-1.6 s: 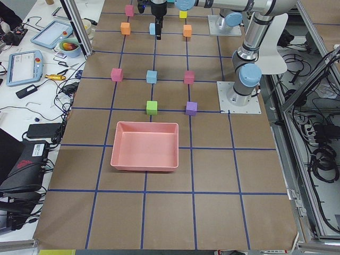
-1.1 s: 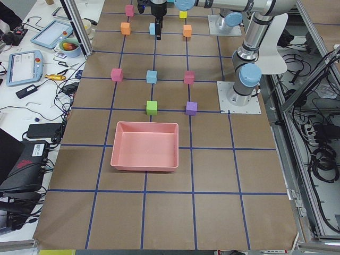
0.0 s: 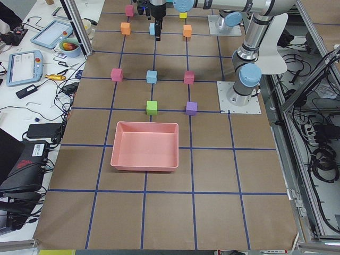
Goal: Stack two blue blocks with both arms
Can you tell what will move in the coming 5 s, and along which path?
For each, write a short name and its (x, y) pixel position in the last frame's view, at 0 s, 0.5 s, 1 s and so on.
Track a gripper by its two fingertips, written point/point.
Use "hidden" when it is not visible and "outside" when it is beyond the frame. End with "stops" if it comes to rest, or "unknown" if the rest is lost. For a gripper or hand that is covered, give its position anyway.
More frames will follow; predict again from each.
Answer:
light blue block: (152, 77) (152, 77) (152, 77) (152, 77) (152, 77) (151, 76) (149, 73) (150, 64) (152, 59) (153, 57) (159, 53)
light blue block: (154, 29) (154, 29) (155, 29) (156, 29) (157, 29) (157, 29) hidden (172, 52) stops
left gripper: (158, 41)/(158, 36) (155, 45)/(155, 40) (153, 53)/(153, 48) (152, 65)/(152, 59) (152, 76)/(151, 70) (151, 80)/(150, 75) (149, 75)/(148, 71) (151, 67)/(150, 62) (153, 63)/(151, 58) (155, 60)/(153, 55) (160, 56)/(158, 51)
right gripper: (156, 25)/(156, 22) (155, 30)/(155, 25) (155, 31)/(154, 27) (155, 31)/(155, 27) (156, 31)/(156, 27) (162, 36)/(161, 31) (171, 44)/(171, 40) (171, 52)/(171, 48) (170, 53)/(170, 48) (168, 50)/(168, 45) outside

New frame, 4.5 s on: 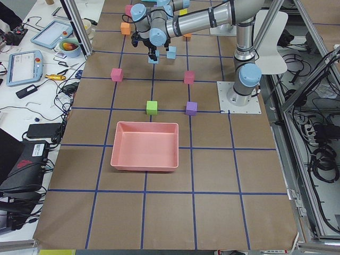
light blue block: (154, 57) (159, 52) (164, 48) (169, 44) (170, 44) stops
left gripper: (155, 60)/(153, 55) (160, 55)/(158, 51) (165, 51)/(164, 46) (170, 46)/(169, 41) (171, 47)/(169, 42) (171, 48)/(169, 44) (170, 49)/(169, 44) (170, 50)/(169, 44) (165, 43)/(164, 37) (157, 32)/(156, 27) (148, 31)/(148, 27)

